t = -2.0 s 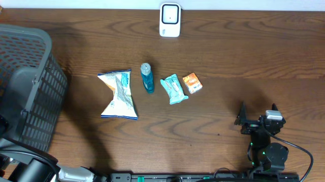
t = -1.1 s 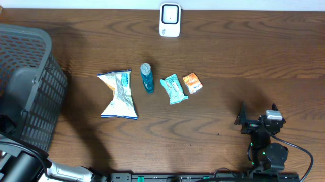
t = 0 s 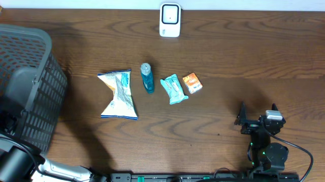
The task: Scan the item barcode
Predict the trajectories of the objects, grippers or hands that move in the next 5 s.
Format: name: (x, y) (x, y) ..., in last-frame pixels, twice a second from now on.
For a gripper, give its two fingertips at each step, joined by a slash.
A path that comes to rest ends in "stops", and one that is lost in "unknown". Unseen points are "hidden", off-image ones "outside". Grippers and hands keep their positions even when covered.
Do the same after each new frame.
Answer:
dark green packet with round white label: hidden hidden hidden (182, 38) hidden hidden (193, 107) stops
left gripper: outside outside outside (183, 34)/(188, 48) (199, 97)/(193, 107) (158, 60)/(157, 72) (118, 23)/(122, 37) outside outside outside outside
right gripper: (243, 102)/(274, 104) (243, 102)/(274, 104) (243, 102)/(274, 104) (243, 102)/(274, 104) (243, 102)/(274, 104) (243, 102)/(274, 104) (243, 102)/(274, 104) (243, 102)/(274, 104) (243, 102)/(274, 104) (243, 102)/(274, 104) (238, 103)/(267, 103)

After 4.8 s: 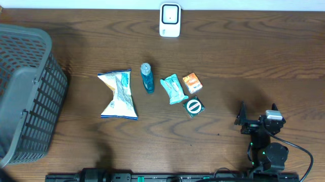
dark green packet with round white label: (193, 107) (193, 107) (193, 107) (193, 107) (193, 107) hidden hidden (197, 110) (197, 111) stops
left gripper: outside outside outside outside (65, 109)/(98, 103) (77, 114)/(106, 106) stops
right gripper: (243, 102)/(274, 104) (230, 104)/(255, 102) (219, 105)/(232, 98) (208, 106)/(210, 94) (196, 109)/(197, 94) (185, 114)/(201, 102) (187, 113)/(202, 103) (184, 108)/(212, 115) (185, 109)/(210, 114) (186, 109)/(208, 112) (187, 111)/(206, 113)

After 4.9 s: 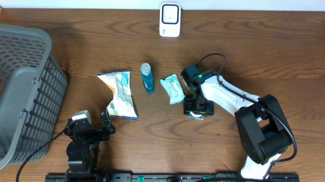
dark green packet with round white label: (196, 112) (195, 119) (193, 126) (193, 125) (193, 124) (195, 119) (202, 109) (196, 80) (182, 38) (170, 14) (161, 5)
right gripper: (187, 110)/(206, 111) (186, 116)/(204, 121) (185, 121)/(202, 131) (185, 120)/(201, 130) (185, 119)/(201, 128) (188, 115)/(204, 122) (194, 107)/(211, 111) (189, 81)/(203, 79) (178, 44)/(185, 33) (168, 22)/(173, 9) (162, 13)/(168, 1)

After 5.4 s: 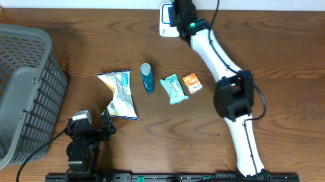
dark green packet with round white label: hidden (262, 25) hidden hidden hidden (324, 102) hidden (324, 102) stops
small orange and white packet: (192, 83) (192, 83) (192, 83) (192, 83) (192, 83) (192, 83) (192, 83) (192, 83) (192, 84) (202, 98) (205, 117)
right gripper: (172, 13)/(176, 1) (260, 31)/(264, 16) outside outside outside outside (256, 38)/(270, 32) (194, 67)/(210, 83) (194, 76)/(203, 87) (206, 96)/(210, 101) (208, 114)/(213, 117)

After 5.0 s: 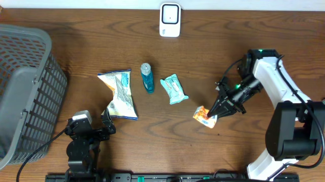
small orange and white packet: (205, 117) (196, 125) (191, 130) (191, 99) (191, 68) (186, 35) (174, 10) (170, 4) (205, 5) (256, 0) hidden
right gripper: (208, 114)/(213, 117) (200, 122)/(205, 124) (194, 127)/(199, 128) (195, 97)/(199, 99) (195, 66)/(199, 70) (191, 34)/(193, 39) (179, 10)/(180, 14) (176, 4)/(177, 8) (209, 5)/(211, 9) (260, 1)/(262, 5) outside

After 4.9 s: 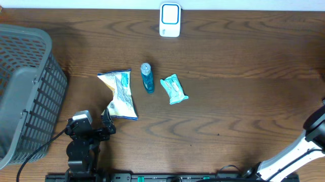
light teal wipes pack: (174, 89) (174, 89) (174, 89) (174, 89) (174, 89) (174, 90) (176, 91) (179, 92) (184, 94) (185, 93) (185, 89)
right gripper: outside outside (304, 21)/(311, 35) (248, 49)/(257, 56) (193, 77)/(204, 78) (170, 86)/(180, 84) (168, 83)/(177, 82) (171, 84)/(179, 82) (176, 86)/(185, 84) (178, 93)/(188, 89) (178, 95)/(187, 89)

